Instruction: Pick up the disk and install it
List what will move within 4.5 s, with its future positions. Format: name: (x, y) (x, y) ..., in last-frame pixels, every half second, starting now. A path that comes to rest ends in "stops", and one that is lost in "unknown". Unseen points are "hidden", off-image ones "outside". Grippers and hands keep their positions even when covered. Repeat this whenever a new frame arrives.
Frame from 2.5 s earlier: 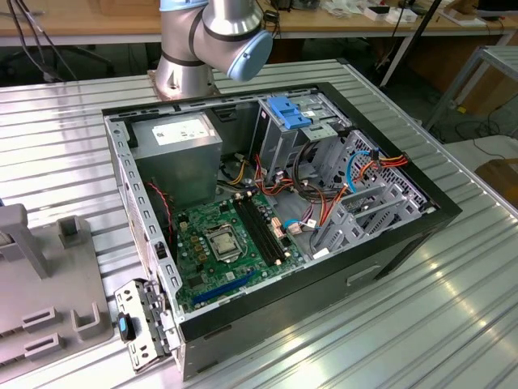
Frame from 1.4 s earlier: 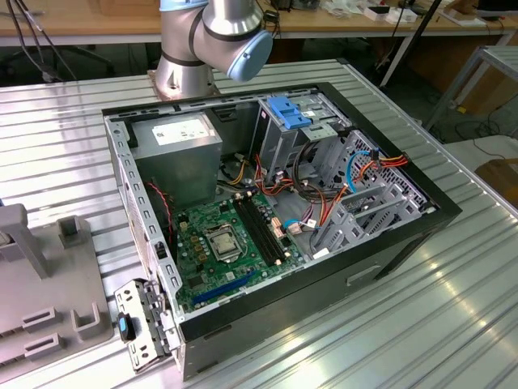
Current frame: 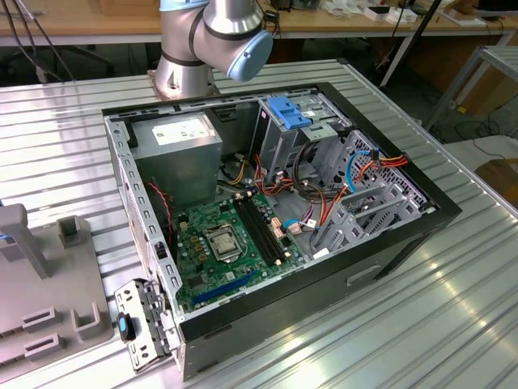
hard disk in blue caddy: (1, 217) (0, 212) (0, 207) hidden hidden hidden hidden hidden hidden hidden

